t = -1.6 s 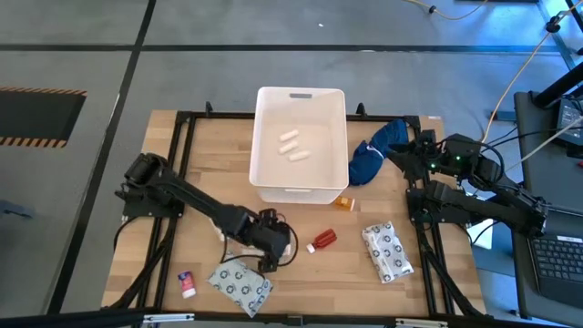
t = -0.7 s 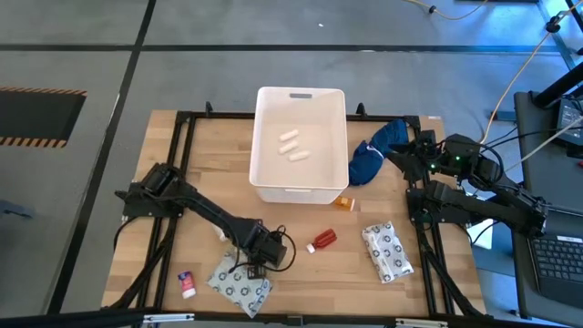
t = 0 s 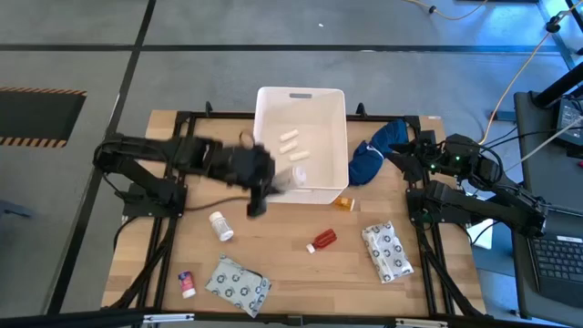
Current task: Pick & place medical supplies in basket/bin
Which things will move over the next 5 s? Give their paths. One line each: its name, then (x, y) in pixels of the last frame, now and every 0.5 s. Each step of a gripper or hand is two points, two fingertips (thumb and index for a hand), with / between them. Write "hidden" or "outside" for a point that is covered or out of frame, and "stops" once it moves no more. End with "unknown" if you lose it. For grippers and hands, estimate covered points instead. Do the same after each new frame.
clear wrapped supply packet: (286, 179) hidden hidden hidden hidden hidden (303, 134) stops
white gauze roll: (299, 156) (299, 156) (299, 156) (300, 158) (305, 167) stops
human hand: outside outside (268, 323)/(269, 314) (277, 323)/(279, 310) (274, 320)/(276, 304) outside outside outside outside outside outside
robot's left gripper: (284, 182)/(284, 189) (294, 124)/(296, 130) (296, 130)/(296, 136) (303, 135)/(303, 140) (303, 124)/(303, 135) (298, 112)/(298, 125) (308, 99)/(313, 114) (303, 110)/(308, 126) (308, 116)/(312, 132) (304, 122)/(307, 138) (301, 125)/(303, 141)
robot's right gripper: (383, 153)/(388, 146) (383, 152)/(388, 145) (384, 151)/(389, 144) (384, 149)/(390, 143) (384, 149)/(390, 143) (384, 150)/(389, 144) (379, 171)/(383, 160) (371, 189)/(373, 179) (366, 198)/(370, 188) (354, 202)/(360, 186) (348, 209)/(357, 189)

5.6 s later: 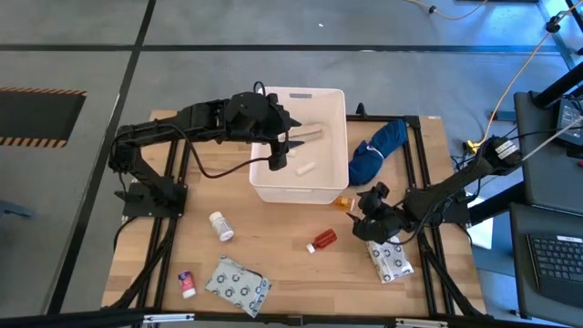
orange pill bottle: (343, 202) (343, 201) (343, 201) (342, 201) (341, 203) (339, 204) (343, 226) (351, 198) (316, 141) (288, 132) hidden
robot's left gripper: (301, 125)/(303, 141) (301, 126)/(304, 141) (300, 126)/(304, 141) (301, 125)/(305, 140) (301, 126)/(305, 140) (301, 126)/(305, 140) (301, 126)/(305, 140) (293, 127)/(296, 143) (228, 124)/(237, 137) (222, 145)/(230, 157) (223, 143)/(229, 156)
robot's right gripper: (347, 215)/(356, 196) (346, 212)/(356, 194) (348, 209)/(355, 191) (345, 209)/(349, 190) (345, 207)/(349, 191) (343, 209)/(344, 198) (345, 235)/(343, 224) (360, 211)/(359, 198) (322, 146)/(325, 132) (299, 140)/(301, 128) (316, 153)/(317, 143)

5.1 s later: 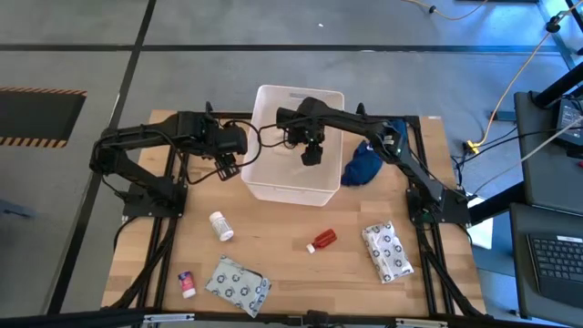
robot's left gripper: (223, 143)/(229, 156) (228, 142)/(234, 155) (236, 141)/(241, 154) (236, 140)/(241, 154) (236, 139)/(241, 153) (235, 140)/(240, 154) (236, 150)/(240, 164) (219, 177)/(231, 184) (199, 205)/(213, 203) (204, 221)/(217, 217) (211, 209)/(224, 207)
robot's right gripper: (316, 154)/(318, 143) (316, 154)/(317, 143) (325, 157)/(326, 146) (328, 158)/(329, 146) (326, 161)/(327, 143) (325, 152)/(329, 133) (312, 140)/(321, 122) (331, 167)/(338, 147) (354, 175)/(358, 157) stops

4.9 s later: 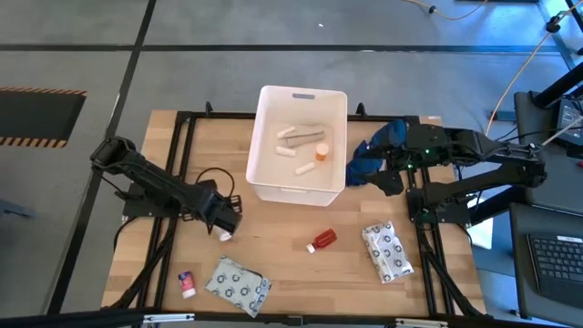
white pill bottle: (221, 226) (220, 227) (220, 227) (221, 227) (220, 227) (221, 228) (219, 228) (227, 203) (238, 173) (261, 146) (295, 130)
robot's left gripper: (210, 209)/(224, 207) (205, 216)/(221, 213) (203, 216)/(222, 212) (206, 222)/(223, 215) (207, 224)/(224, 217) (210, 225)/(224, 219) (211, 222)/(222, 219) (222, 209)/(233, 208) (237, 159)/(243, 162) (265, 127)/(271, 136) (307, 111)/(312, 122)

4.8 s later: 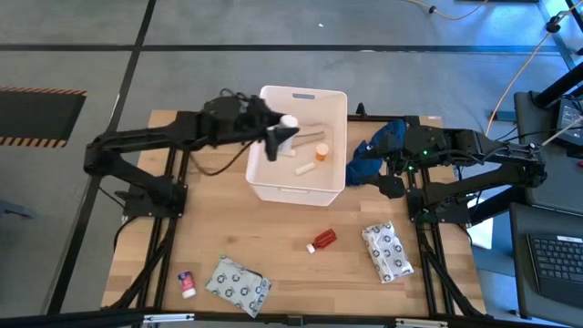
white pill bottle: (286, 133) (310, 127) (316, 137) (319, 143) (321, 148) (325, 152) (325, 154) (323, 156) (322, 156) (321, 157) hidden
robot's left gripper: (293, 117)/(298, 128) (317, 113)/(322, 122) (322, 126)/(326, 134) (327, 134)/(331, 142) (333, 138)/(336, 147) (335, 143)/(338, 152) (339, 142)/(342, 152) (334, 147)/(336, 156) stops

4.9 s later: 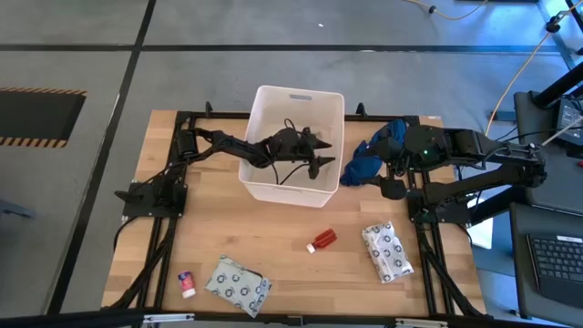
white pill bottle: hidden (302, 180) (287, 188) (282, 191) stops
robot's left gripper: (332, 147)/(335, 159) (333, 145)/(336, 159) (335, 132)/(335, 148) (303, 160)/(285, 172) (294, 194)/(272, 204) (293, 224)/(269, 236) (291, 214)/(285, 230) (254, 229)/(257, 244) (202, 205)/(215, 218) (223, 201)/(234, 214) (250, 214)/(260, 227)
robot's right gripper: (358, 181)/(358, 157) (358, 181)/(358, 157) (358, 181)/(358, 157) (355, 178)/(355, 154) (350, 170)/(350, 146) (340, 188)/(341, 167) (342, 215)/(338, 193) (346, 225)/(341, 203) (337, 243)/(333, 222) (330, 256)/(323, 238) (328, 249)/(322, 231)

